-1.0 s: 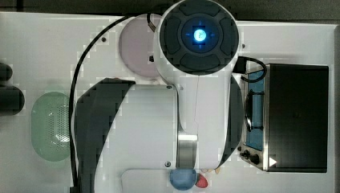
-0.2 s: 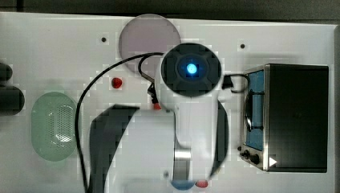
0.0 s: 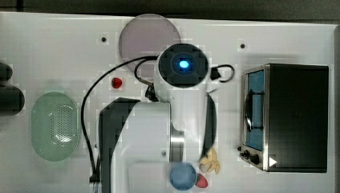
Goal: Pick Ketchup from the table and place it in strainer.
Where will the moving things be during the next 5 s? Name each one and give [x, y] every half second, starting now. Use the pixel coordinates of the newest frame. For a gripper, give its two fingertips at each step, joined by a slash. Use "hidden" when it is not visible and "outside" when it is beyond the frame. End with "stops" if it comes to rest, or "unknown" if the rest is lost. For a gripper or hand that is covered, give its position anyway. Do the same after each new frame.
red ketchup bottle: hidden [158, 115] [158, 115] [158, 115] [158, 113] [158, 109] [148, 100] [109, 96] [59, 114] [43, 119] [58, 126]
gripper: [188, 110]/[158, 100] [181, 111]/[156, 112] [178, 110]/[154, 112] [178, 121]/[156, 123] [171, 119]/[156, 121] [175, 116]/[158, 118] [171, 107]/[149, 109] [123, 109]/[101, 111] [69, 126]/[47, 128] [52, 131]/[29, 131] [61, 133]/[35, 130]

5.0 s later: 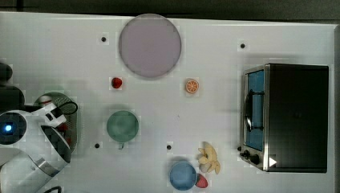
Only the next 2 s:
gripper: [61, 133]/[35, 131] [65, 105]/[34, 99] [134, 93]/[105, 74] [205, 106]/[181, 75] [207, 109]/[184, 78]

